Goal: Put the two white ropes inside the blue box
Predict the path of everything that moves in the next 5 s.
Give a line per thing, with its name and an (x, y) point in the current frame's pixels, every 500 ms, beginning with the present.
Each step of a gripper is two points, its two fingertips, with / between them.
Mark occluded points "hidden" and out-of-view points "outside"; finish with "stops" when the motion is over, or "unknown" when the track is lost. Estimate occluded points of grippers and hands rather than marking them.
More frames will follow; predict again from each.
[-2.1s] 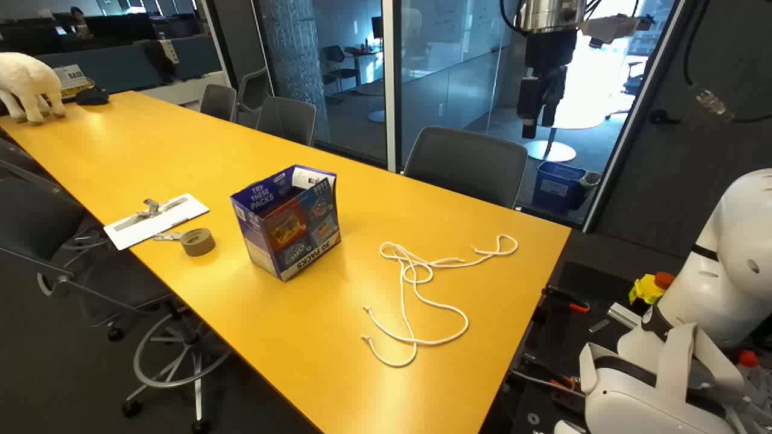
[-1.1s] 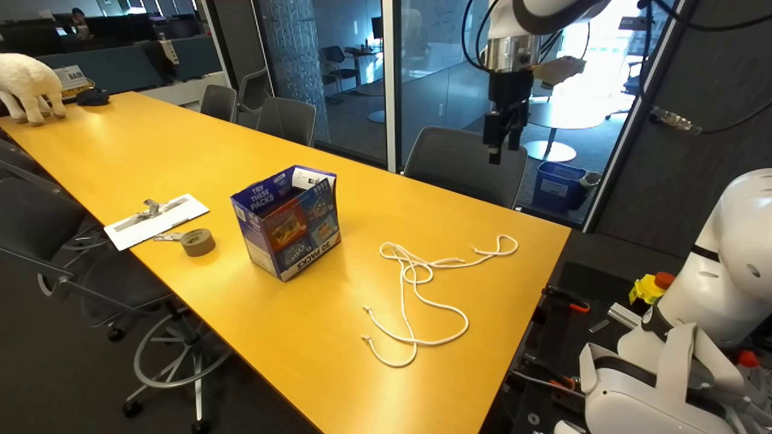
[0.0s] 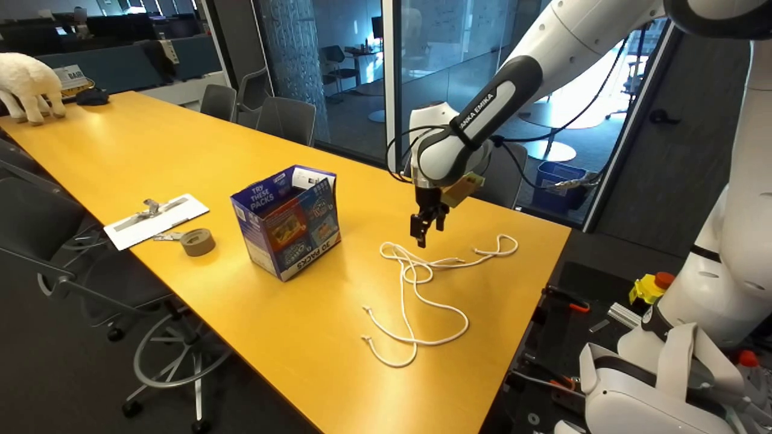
white rope: (420, 292) (420, 292) (420, 292) (420, 292) (420, 292) (420, 292) (420, 291) (421, 290) (421, 285) (410, 259) (383, 223)
white rope: (428, 280) (428, 280) (428, 280) (428, 280) (428, 280) (428, 280) (429, 280) (430, 280) (430, 275) (422, 257) (394, 222)
gripper: (439, 230)/(423, 246) (419, 246)/(400, 260) (414, 249)/(393, 263) (415, 252)/(394, 266) (415, 252)/(394, 266) (415, 252)/(394, 266) (414, 255)/(397, 267) (407, 259)/(402, 262) (408, 256)/(407, 257) (396, 216)/(395, 217) (375, 164)/(374, 164)

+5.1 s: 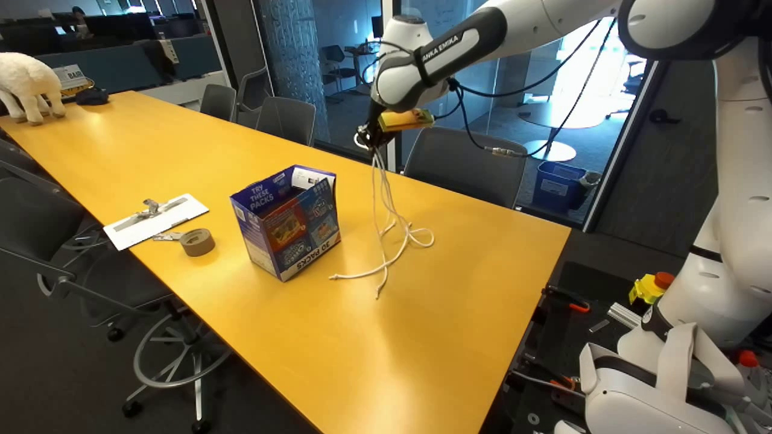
white rope: (380, 218) (356, 167) (331, 115) (309, 103) (302, 119) (303, 139) (305, 156) (308, 174) (313, 200) (321, 218) (326, 228)
white rope: (391, 217) (363, 171) (335, 124) (313, 112) (304, 124) (303, 142) (302, 159) (301, 176) (303, 205) (311, 227) (317, 239)
gripper: (373, 155)/(371, 156) (347, 78)/(346, 78) outside outside outside (278, 17)/(276, 16) (272, 36)/(270, 35) (276, 69)/(274, 68) (282, 125)/(281, 124) (290, 169)/(288, 169) (299, 184)/(297, 184)

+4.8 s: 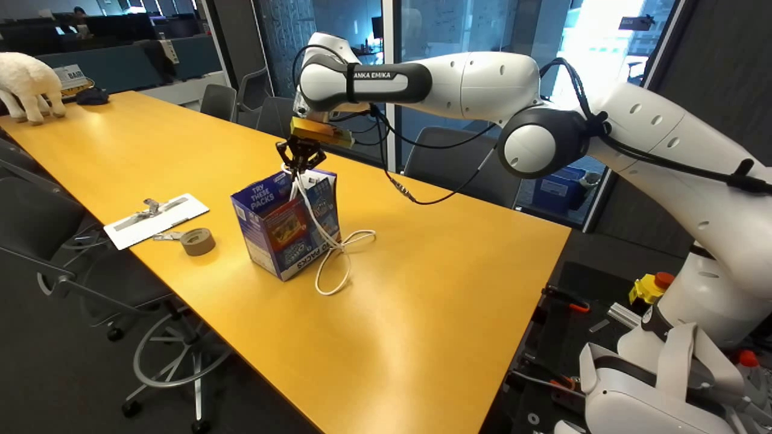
gripper: (296, 181)/(295, 181) (308, 187)/(295, 186) (323, 182)/(293, 179) (324, 158)/(292, 154) (335, 159)/(305, 159) (355, 182)/(329, 188) (363, 197)/(341, 208) (370, 206)/(350, 220) (364, 225)/(345, 239) (342, 237)/(323, 251) (333, 239)/(313, 253)

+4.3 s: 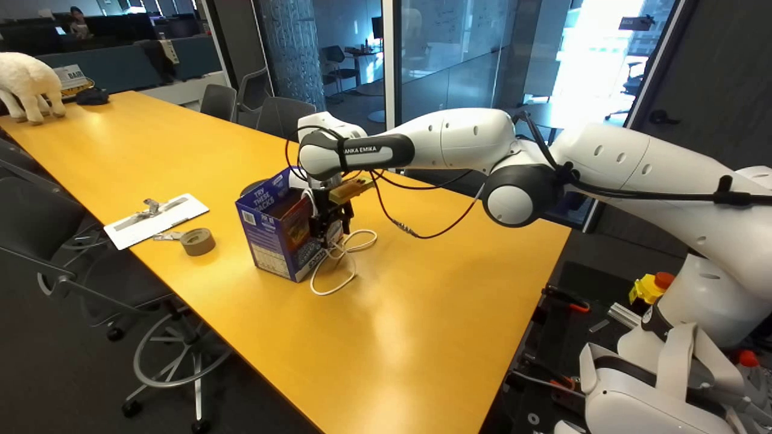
white rope: (330, 230) (328, 230) (326, 230) (324, 230) (324, 230) (325, 230) (325, 228) (325, 226) (321, 216) (318, 194) (314, 150)
white rope: (322, 241) (318, 241) (313, 241) (309, 241) (309, 241) (309, 241) (310, 239) (311, 237) (312, 224) (313, 199) (313, 152)
gripper: (347, 234)/(328, 247) (335, 239)/(316, 253) (329, 240)/(309, 253) (330, 240)/(310, 253) (332, 240)/(313, 254) (330, 243)/(317, 254) (326, 248)/(323, 251) (332, 246)/(329, 249) (331, 218)/(329, 220) (318, 158)/(316, 159) (313, 72)/(311, 72)

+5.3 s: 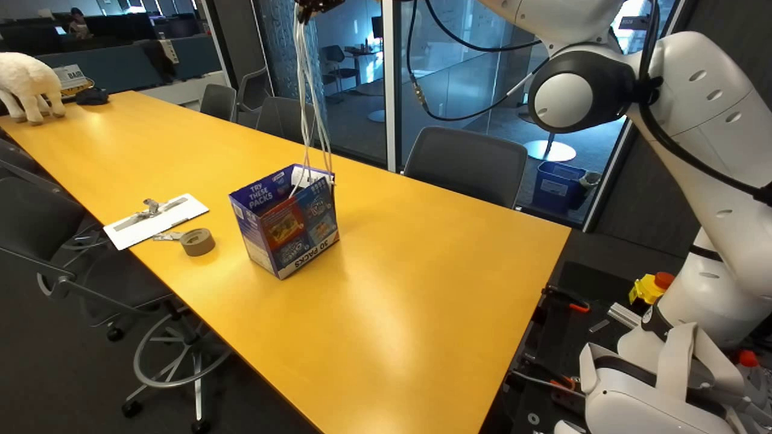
white rope: (309, 112) (298, 117) (287, 121) (283, 136) (284, 157) (285, 175) (285, 189) (285, 203) (285, 214) (286, 223) (287, 233)
white rope: (311, 115) (300, 119) (288, 124) (284, 139) (285, 161) (286, 179) (287, 192) (287, 206) (288, 216) (289, 225) (289, 234)
gripper: (304, 20)/(302, 19) (282, 3)/(279, 2) (269, 6)/(266, 5) (274, 34)/(272, 33) (276, 72)/(274, 71) (276, 117)/(274, 116) (289, 140)/(287, 140) (289, 148)/(287, 148) (293, 176)/(292, 176) (297, 180)/(290, 179) (327, 177)/(302, 179)

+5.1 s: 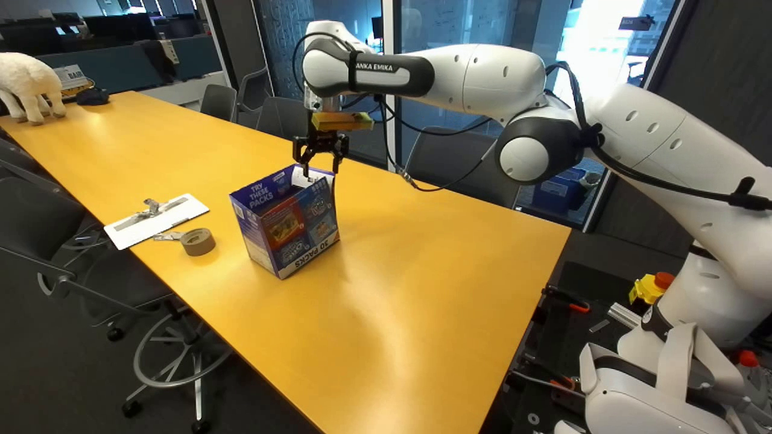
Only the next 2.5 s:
gripper: (334, 173)/(308, 177) (390, 129)/(362, 139) (413, 101)/(388, 109) (408, 105)/(387, 114) (394, 109)/(371, 118) (392, 113)/(369, 122)

